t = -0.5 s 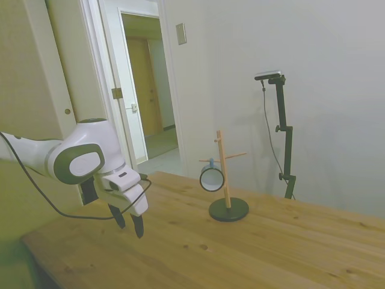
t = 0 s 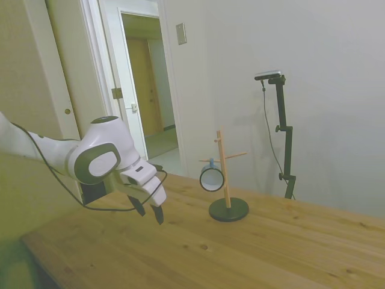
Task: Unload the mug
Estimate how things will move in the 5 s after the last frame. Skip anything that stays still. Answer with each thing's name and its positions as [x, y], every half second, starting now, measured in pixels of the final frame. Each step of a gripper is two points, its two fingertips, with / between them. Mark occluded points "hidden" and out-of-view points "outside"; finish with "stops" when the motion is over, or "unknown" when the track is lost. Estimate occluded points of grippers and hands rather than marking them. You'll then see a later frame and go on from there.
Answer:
blue enamel mug: [212, 177] [212, 177] [211, 177] [211, 176] [211, 176] [211, 176] [209, 176] [209, 175] [209, 173] [207, 172] [203, 170]
gripper: [160, 222]/[143, 215] [196, 195]/[180, 190] [207, 190]/[190, 186] [212, 182]/[196, 178] [212, 178]/[196, 174] [212, 178]/[195, 174] [210, 177]/[197, 175] [206, 177]/[200, 176] [202, 176]/[202, 176] [200, 174]/[200, 174] [195, 169]/[195, 169]

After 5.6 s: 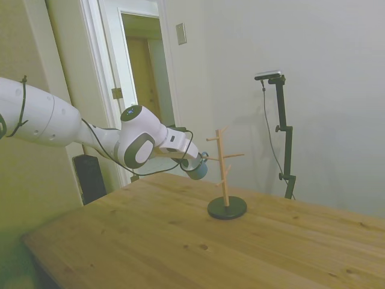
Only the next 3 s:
blue enamel mug: [195, 166] [177, 179] [158, 191] [170, 220] [187, 229] [189, 231] [189, 231]
gripper: [188, 165]/[188, 165] [177, 166]/[177, 166] [150, 189]/[150, 189] [159, 218]/[159, 218] [178, 226]/[178, 226] stops

